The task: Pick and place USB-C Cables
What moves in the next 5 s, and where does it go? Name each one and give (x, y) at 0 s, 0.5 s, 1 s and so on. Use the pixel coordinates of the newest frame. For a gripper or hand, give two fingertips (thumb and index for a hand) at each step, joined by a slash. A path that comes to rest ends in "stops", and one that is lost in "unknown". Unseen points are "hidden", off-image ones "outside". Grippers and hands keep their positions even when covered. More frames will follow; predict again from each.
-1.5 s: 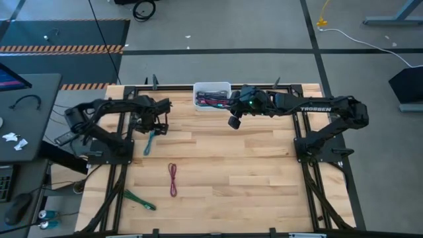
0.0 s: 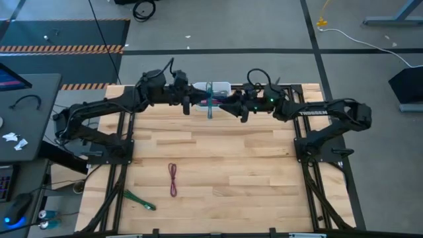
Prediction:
blue bundled cable: (210, 100) (211, 97) (213, 87) (212, 88) (211, 95) stops
maroon bundled cable: (172, 180) (172, 180) (172, 180) (172, 180) (172, 180) (172, 180) (172, 180) (172, 180) (172, 180) (190, 150) (208, 120)
robot's left gripper: (210, 94)/(210, 94) (211, 90)/(211, 90) (208, 88)/(209, 90) (170, 100)/(175, 103) (167, 106)/(171, 108) (168, 110)/(172, 111) (161, 136)/(167, 137) (169, 173)/(181, 175) (171, 180)/(182, 181) (172, 182)/(178, 182) (201, 145)/(201, 145)
robot's right gripper: (219, 106)/(219, 100) (211, 100)/(210, 95) (206, 100)/(206, 100) (211, 91)/(211, 91) (215, 97)/(215, 96) (213, 90)/(214, 86) (236, 97)/(236, 95) (247, 98)/(248, 96) (255, 91)/(255, 89) (259, 88)/(260, 87) (249, 94)/(249, 93)

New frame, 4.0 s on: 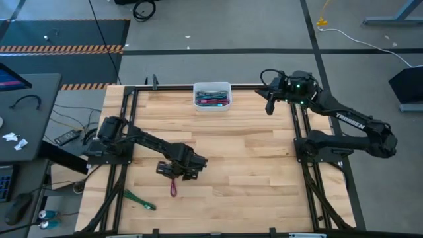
maroon bundled cable: (172, 180) (190, 150) (208, 120) (221, 94) (220, 89) (219, 79) (208, 85) (213, 93) stops
robot's left gripper: (171, 180)/(182, 181) (172, 182)/(178, 182) (201, 145)/(201, 145) (220, 94)/(220, 95) (219, 90)/(220, 91) (202, 98)/(206, 102) (161, 104)/(170, 110) (161, 103)/(169, 109) (161, 105)/(168, 111) (151, 145)/(157, 151) (148, 178)/(148, 188)
robot's right gripper: (255, 91)/(255, 89) (259, 88)/(260, 87) (249, 94)/(249, 93) (231, 94)/(228, 89) (219, 86)/(216, 80) (219, 74)/(219, 73) (203, 82)/(203, 82) (210, 90)/(210, 89) (211, 84)/(212, 78) (229, 103)/(230, 100) (232, 105)/(233, 101)

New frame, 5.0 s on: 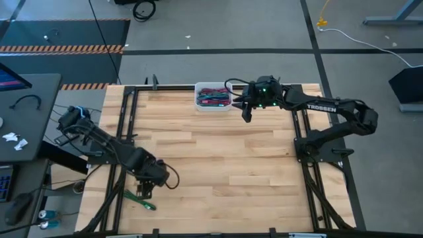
green bundled cable: (139, 200) hidden hidden hidden hidden (203, 99) (213, 94) (214, 94) (214, 94) (217, 93) (226, 91)
robot's left gripper: (148, 178)/(148, 188) (151, 191)/(147, 202) (148, 201)/(144, 212) (152, 202)/(152, 205) (177, 158)/(178, 158) (201, 90)/(202, 91) (214, 83)/(214, 84) (212, 79)/(212, 80) (170, 95)/(175, 98) (163, 94)/(168, 95) (163, 97)/(167, 100)
robot's right gripper: (232, 105)/(233, 101) (232, 105)/(232, 102) (232, 100)/(233, 97) (230, 96)/(232, 93) (232, 102)/(233, 99) (229, 108)/(228, 102) (216, 97)/(215, 91) (209, 93)/(209, 92) (210, 82)/(210, 82) (217, 95)/(217, 94) (216, 85)/(218, 81)

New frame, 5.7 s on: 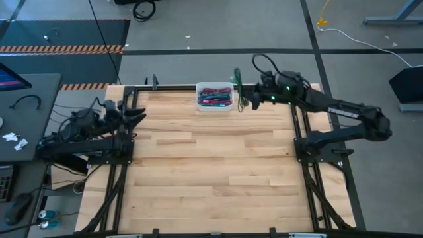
green bundled cable: (239, 89) (245, 94) (252, 99) (253, 102) (239, 97) (224, 91) (215, 89) (217, 93) (218, 96) stops
robot's left gripper: (145, 110)/(146, 114) (163, 125)/(163, 128) (165, 128)/(165, 130) stops
robot's right gripper: (237, 91)/(238, 89) (246, 102)/(247, 100) (263, 112)/(262, 110) (249, 102)/(249, 102) (214, 92)/(214, 91) (216, 90)/(217, 83) (221, 92)/(222, 85) (215, 93)/(217, 79) (227, 89)/(230, 81) (266, 98)/(265, 94) (262, 110)/(262, 105)

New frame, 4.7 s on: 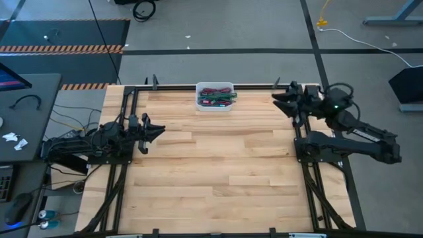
human hand on the left: outside outside outside outside outside outside outside outside (0, 207)/(9, 200) (2, 199)/(13, 196) (3, 199)/(15, 196)
robot's left gripper: (165, 128)/(165, 130) (165, 128)/(165, 130) (165, 128)/(165, 130) (165, 128)/(165, 130) (165, 128)/(165, 130) (165, 130)/(165, 132) (164, 135)/(164, 137) (164, 134)/(163, 137) (164, 134)/(163, 137) (162, 149)/(161, 152) (161, 150)/(161, 152)
robot's right gripper: (272, 100)/(271, 95) (263, 121)/(263, 116) (263, 133)/(263, 128) (263, 137)/(263, 132) stops

